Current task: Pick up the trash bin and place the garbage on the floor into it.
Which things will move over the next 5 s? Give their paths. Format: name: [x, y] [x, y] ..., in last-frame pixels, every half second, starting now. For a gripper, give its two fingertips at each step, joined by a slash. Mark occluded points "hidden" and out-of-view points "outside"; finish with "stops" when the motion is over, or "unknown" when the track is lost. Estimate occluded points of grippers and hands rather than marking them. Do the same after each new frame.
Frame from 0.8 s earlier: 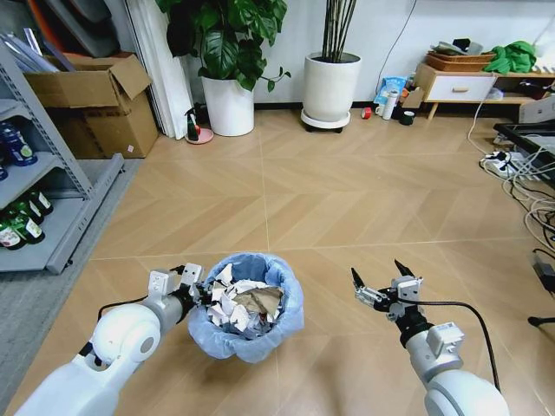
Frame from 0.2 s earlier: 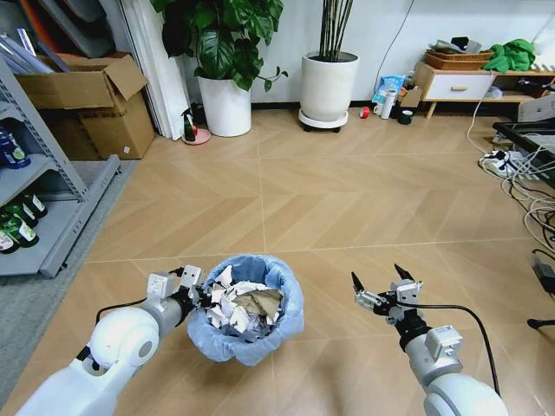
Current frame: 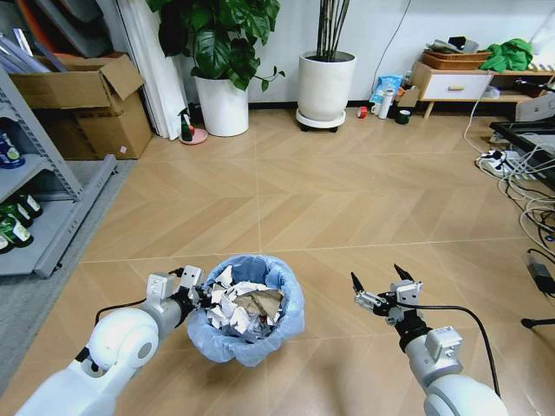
trash bin with blue liner: [245, 310] [246, 312] [242, 309] [211, 294] [200, 297] stops
robot's left gripper: [217, 284]/[217, 284] [217, 287]/[217, 287] [209, 287]/[209, 287] [171, 289]/[171, 289] [160, 298]/[160, 298] [163, 300]/[163, 300] [156, 303]/[171, 296] [129, 296]/[162, 281] [105, 260]/[147, 251] [126, 270]/[168, 264] [139, 282]/[182, 277]
robot's right gripper: [391, 267]/[355, 274] [392, 267]/[355, 275] [392, 267]/[355, 275] [393, 270]/[356, 277] [400, 270]/[362, 276] [400, 271]/[362, 277] [402, 270]/[364, 276] [404, 271]/[365, 276] [441, 269]/[398, 269] [451, 257]/[408, 255] [482, 244]/[430, 243]

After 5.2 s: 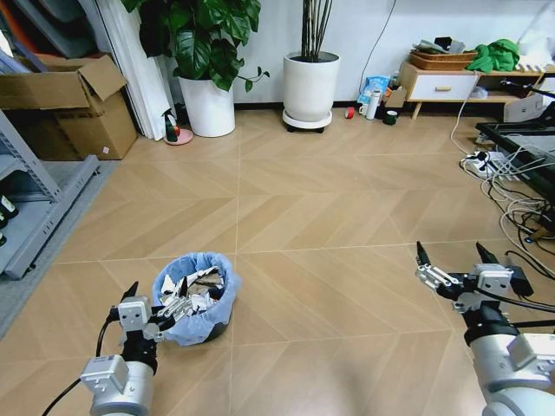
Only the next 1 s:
robot's right gripper: [474, 245]/[423, 244] [455, 250]/[406, 252] [454, 250]/[405, 251]

